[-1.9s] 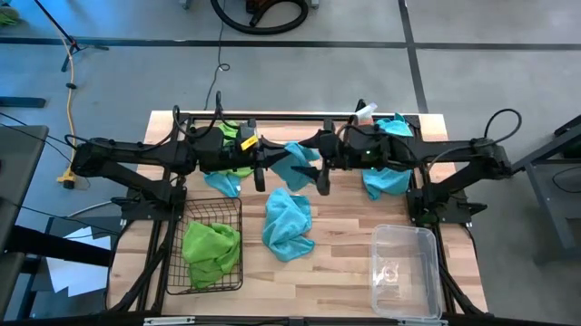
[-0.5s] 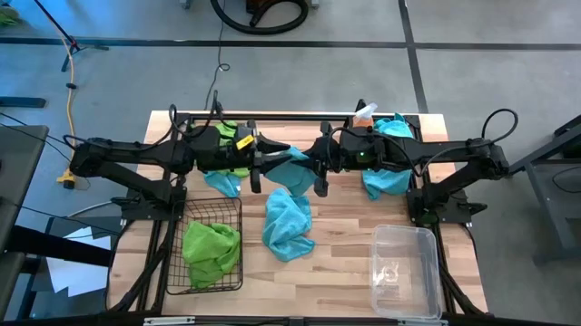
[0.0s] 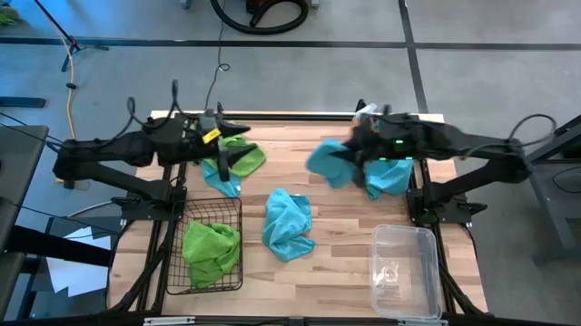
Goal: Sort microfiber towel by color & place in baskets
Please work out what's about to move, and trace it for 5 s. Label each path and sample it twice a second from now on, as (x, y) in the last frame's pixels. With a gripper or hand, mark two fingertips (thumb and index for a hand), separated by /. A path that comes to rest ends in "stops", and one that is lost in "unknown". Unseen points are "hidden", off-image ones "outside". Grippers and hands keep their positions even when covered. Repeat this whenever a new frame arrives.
blue microfiber towel: (331, 164) (377, 199) (407, 259) (407, 272) (404, 272) (402, 271) stops
passerby's hand: outside outside outside outside outside outside (466, 62)/(474, 70) (493, 144)/(501, 153) outside outside outside
robot's right gripper: (333, 152)/(333, 152) (374, 192)/(374, 192) (396, 257)/(396, 257) (392, 261)/(392, 260) (393, 267)/(393, 267) (394, 272)/(394, 271) (392, 278)/(391, 274) (396, 286)/(394, 271) (412, 273)/(408, 257) (362, 228)/(365, 212) (322, 211)/(325, 198)

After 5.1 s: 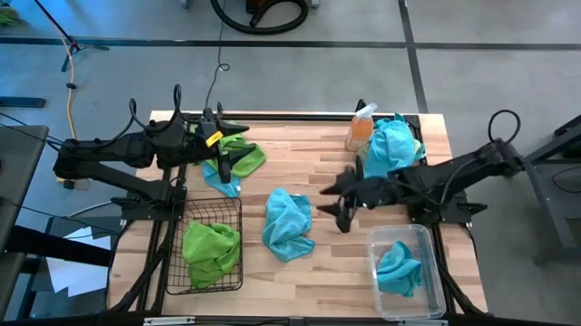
blue microfiber towel: (389, 158) (389, 158) (389, 158) (389, 158) (389, 158) (389, 157) (387, 152) (385, 148) (374, 135) (345, 144) (349, 155)
robot's left gripper: (249, 129)/(255, 147) (253, 139)/(256, 156) (257, 151)/(259, 167) (259, 154)/(261, 170) (259, 153)/(261, 170) (259, 153)/(261, 170) (258, 152)/(261, 169) stops
robot's right gripper: (315, 206)/(318, 193) (301, 171)/(303, 155) (301, 168)/(304, 153) (350, 164)/(361, 158) (384, 166)/(396, 163) (389, 169)/(401, 167) (392, 169)/(393, 169) (393, 142)/(393, 142) (386, 111)/(386, 111) (359, 120)/(359, 120) (357, 134)/(357, 134)

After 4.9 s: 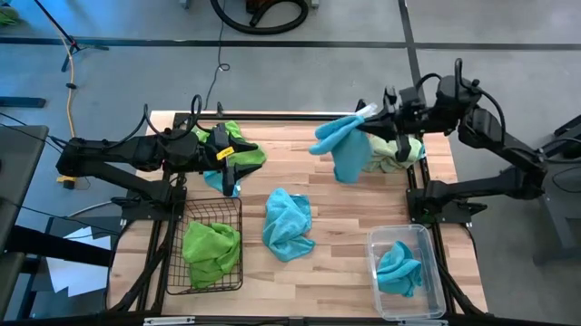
blue microfiber towel: (345, 146) (378, 216) (387, 232) (397, 249) (404, 263) (400, 264) stops
robot's right gripper: (356, 128)/(356, 128) (382, 191)/(382, 191) (413, 235)/(413, 235) (423, 247)/(423, 247) (415, 269)/(415, 269) (396, 266)/(396, 266) (404, 266)/(404, 266) (408, 274)/(408, 274) (396, 270)/(396, 270) (398, 275)/(398, 273) (406, 289)/(405, 274)

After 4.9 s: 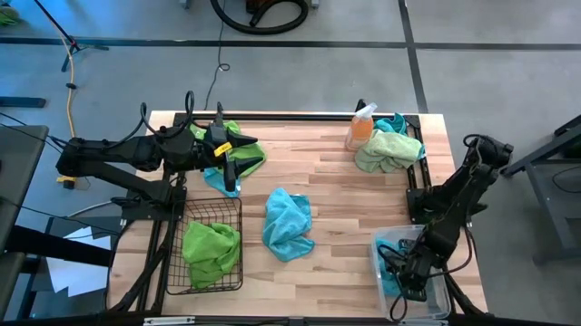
robot's left gripper: (257, 141)/(262, 157) (257, 139)/(262, 156) (257, 139)/(262, 156) (257, 139)/(262, 156) (257, 139)/(262, 156) (257, 145)/(261, 161) (257, 145)/(261, 161) (252, 150)/(257, 165) (221, 142)/(232, 151) (214, 138)/(225, 145) (219, 146)/(230, 152)
robot's right gripper: (404, 289)/(403, 275) (417, 280)/(415, 264) (361, 245)/(362, 229) (301, 176)/(305, 160) (299, 175)/(297, 158) (318, 173)/(316, 156) (335, 164)/(335, 149) (338, 154)/(339, 140) (331, 154)/(334, 140) (324, 157)/(326, 146) (323, 157)/(325, 147)

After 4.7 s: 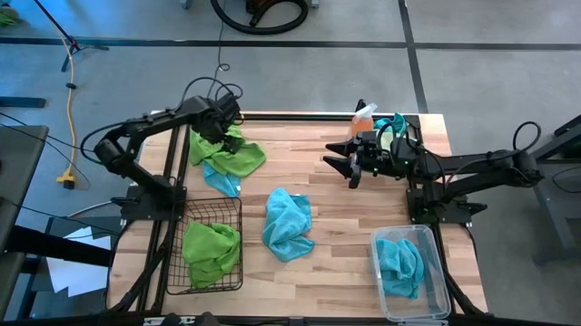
green microfiber towel: (230, 154) (229, 154) (228, 154) (226, 145) (234, 108) (226, 153) (218, 198) (212, 235) (210, 242) (211, 246) (211, 247)
robot's left gripper: (216, 143)/(227, 149) (219, 147)/(229, 153) (224, 152)/(225, 152) (226, 127)/(226, 127) (220, 90)/(220, 90) (232, 114)/(232, 114) (214, 172)/(214, 172) (202, 225)/(202, 225) (202, 225)/(202, 225) (206, 239)/(206, 239) (212, 244)/(212, 244)

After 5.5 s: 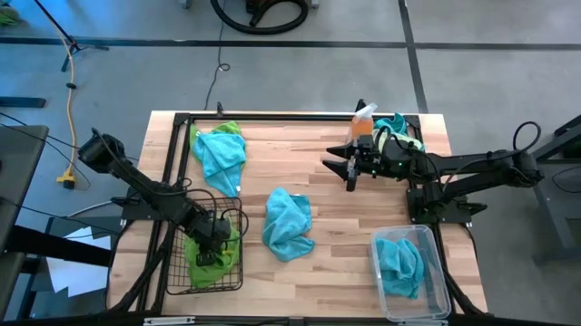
robot's left gripper: (215, 247)/(215, 248) (215, 242)/(216, 255) (210, 250)/(210, 265) (207, 226)/(206, 243) (234, 150)/(240, 168) (261, 145)/(263, 160) (261, 139)/(262, 154) (256, 129)/(259, 143) (255, 128)/(258, 142) (245, 119)/(246, 133) (235, 113)/(236, 127)
robot's right gripper: (322, 162)/(326, 150) (322, 162)/(326, 151) (322, 161)/(326, 151) (322, 161)/(326, 150) (328, 151)/(328, 140) (329, 149)/(330, 134) (324, 152)/(324, 139) (287, 202)/(289, 189) (280, 217)/(282, 203) (286, 221)/(288, 208) (298, 214)/(297, 213)

